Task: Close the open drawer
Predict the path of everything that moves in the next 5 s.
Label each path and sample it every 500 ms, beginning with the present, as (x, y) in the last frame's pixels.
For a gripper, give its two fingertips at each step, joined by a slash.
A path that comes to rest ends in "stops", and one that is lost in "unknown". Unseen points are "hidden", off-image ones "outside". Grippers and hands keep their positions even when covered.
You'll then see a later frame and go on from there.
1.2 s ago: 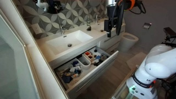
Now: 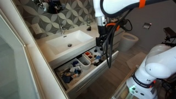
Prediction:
white vanity drawer with bar handle: (86, 69) (86, 69) (86, 69) (86, 69) (86, 69) (86, 69) (86, 69) (86, 69) (85, 68) (82, 65) (79, 63)
gripper: (109, 44)/(102, 50) (107, 54)/(101, 61) (107, 57)/(101, 63) (105, 60)/(100, 67) (103, 68)/(101, 71) (101, 73)/(101, 73) (97, 74)/(97, 74) (95, 73)/(95, 73) (93, 71)/(93, 72) (89, 64)/(89, 64) (87, 60)/(87, 60)

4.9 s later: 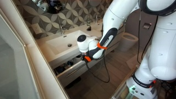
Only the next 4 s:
white vanity drawer with bar handle: (80, 64) (79, 62) (78, 62) (78, 62) (77, 61) (76, 60) stops
gripper: (87, 60)/(87, 60) (87, 60)/(87, 60) (87, 60)/(87, 60) (85, 63)/(85, 63) (83, 61)/(83, 61) (81, 59)/(81, 59) (80, 58)/(80, 58) (80, 59)/(80, 59) (84, 57)/(81, 60)

